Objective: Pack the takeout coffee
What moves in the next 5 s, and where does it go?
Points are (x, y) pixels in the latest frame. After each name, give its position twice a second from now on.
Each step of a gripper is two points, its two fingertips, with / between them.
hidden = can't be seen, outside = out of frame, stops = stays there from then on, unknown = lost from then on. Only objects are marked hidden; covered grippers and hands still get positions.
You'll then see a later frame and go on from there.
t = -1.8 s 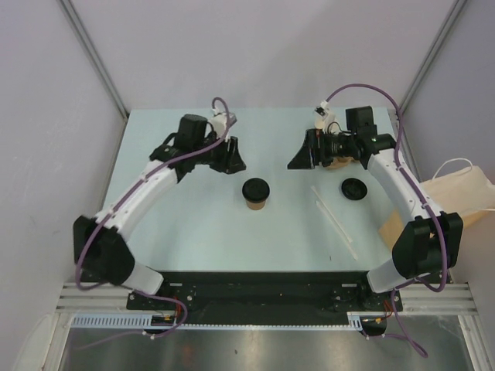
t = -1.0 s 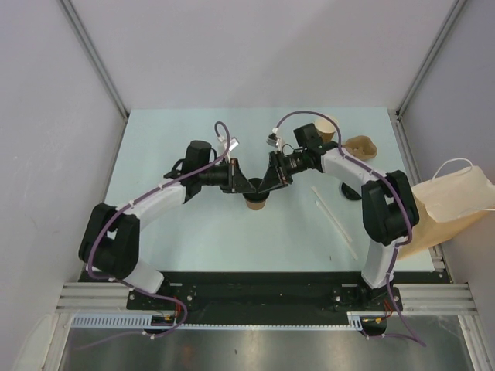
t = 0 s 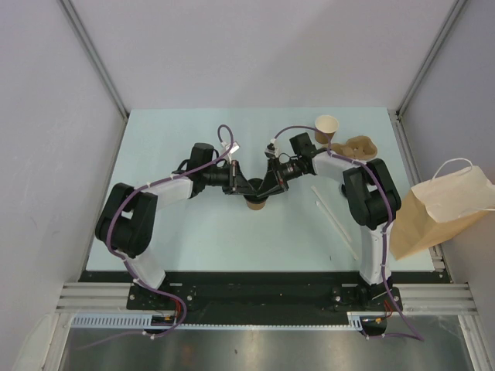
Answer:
robot's left gripper: (256, 193)/(256, 193) (256, 192)/(256, 192) (258, 193)/(258, 193) (256, 192)/(256, 192) (256, 181)/(256, 181) (254, 184)/(254, 184) (255, 185)/(255, 185) (254, 184)/(254, 184) (252, 177)/(252, 177) (251, 190)/(251, 190) (251, 187)/(251, 187)

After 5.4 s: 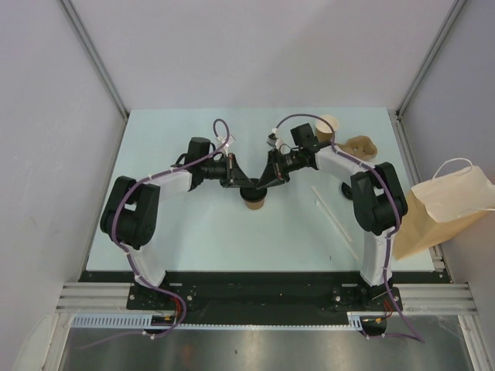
robot's right gripper: (257, 187)/(257, 187) (256, 179)/(256, 179) (260, 192)/(260, 192) (256, 178)/(257, 178) (264, 200)/(264, 200) (261, 185)/(261, 185) (265, 203)/(265, 203) (265, 188)/(265, 188) (260, 190)/(260, 190) stops

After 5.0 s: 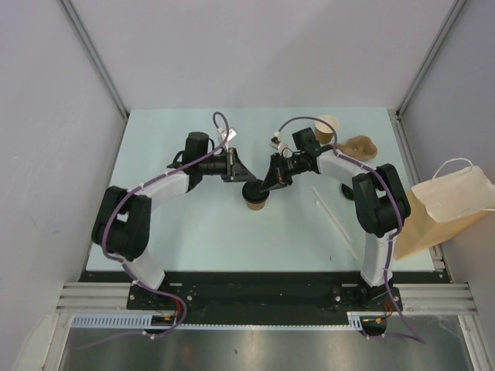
brown coffee cup with black lid: (255, 194) (255, 194) (255, 194) (255, 194) (255, 194) (255, 194) (255, 194) (213, 160) (178, 153) (155, 151) (157, 152)
robot's left gripper: (256, 179)/(256, 179) (249, 188)/(252, 187) (233, 162)/(250, 170) (250, 171)/(267, 189) (249, 177)/(265, 195) (250, 180)/(265, 196) (251, 182)/(264, 196) (208, 149)/(224, 160) (142, 138)/(160, 143) (147, 143)/(165, 147) (149, 146)/(166, 150)
robot's right gripper: (260, 191)/(260, 191) (260, 192)/(260, 192) (251, 173)/(258, 177) (278, 149)/(291, 147) (292, 151)/(307, 149) stops

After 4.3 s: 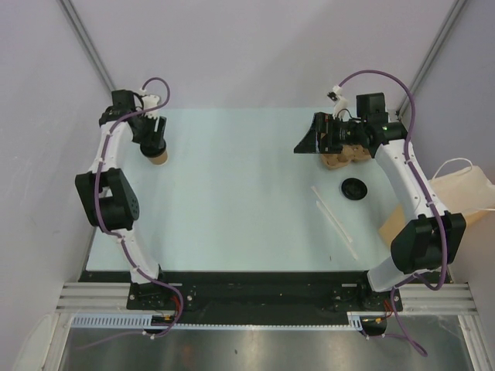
brown pulp cup carrier: (348, 152) (348, 152) (348, 152) (348, 152) (348, 152) (348, 152) (348, 152) (348, 152) (346, 153) (323, 164) (300, 177)
robot's left gripper: (145, 141)/(163, 145) (149, 146)/(166, 150) (147, 146)/(169, 151) (134, 111)/(160, 117) (166, 142)/(189, 151) (172, 145)/(194, 153) (172, 146)/(194, 154) (172, 147)/(194, 154) (172, 147)/(194, 154) (172, 147)/(194, 154) (181, 161)/(200, 167)
robot's right gripper: (295, 150)/(310, 151) (295, 151)/(310, 151) (295, 151)/(310, 151) (300, 139)/(318, 135) (326, 150)/(336, 146) (344, 151)/(355, 147) (345, 153)/(357, 149) (342, 154)/(357, 151) (343, 155)/(352, 154) (331, 159)/(340, 157) (288, 184)/(296, 180)

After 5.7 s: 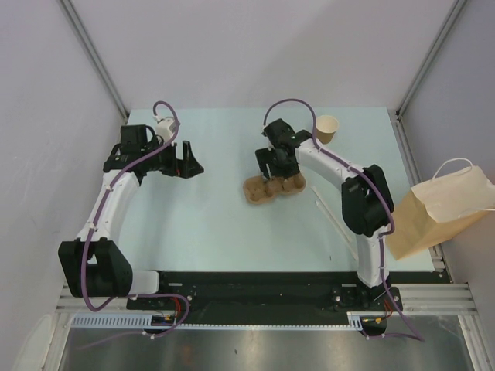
brown pulp cup carrier: (274, 187) (274, 187) (274, 187) (274, 187) (274, 187) (274, 187) (274, 187) (275, 185) (272, 174) (266, 176) (262, 178)
robot's left gripper: (184, 166)/(203, 169) (186, 169)/(205, 173) (186, 170)/(205, 174) (186, 170)/(205, 174) (186, 170)/(205, 174) (186, 170)/(205, 174) (186, 170)/(205, 174) (186, 169)/(205, 174) (200, 186)/(215, 186) (231, 184)/(246, 182) (243, 182)/(257, 180)
robot's right gripper: (265, 182)/(284, 177) (283, 184)/(290, 175) (281, 192)/(286, 185) (281, 192)/(286, 186) (280, 194)/(285, 189) (281, 195)/(284, 190) (280, 194)/(284, 190) (281, 192)/(281, 192) (275, 184)/(275, 184) (267, 182)/(267, 182) (260, 183)/(260, 183)

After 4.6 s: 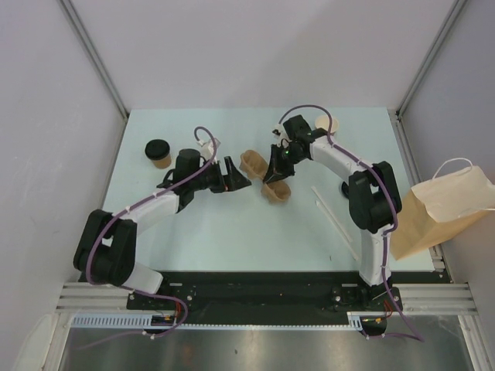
brown pulp cup carrier: (265, 177) (262, 179) (260, 180) (261, 182) (261, 183) (261, 185) stops

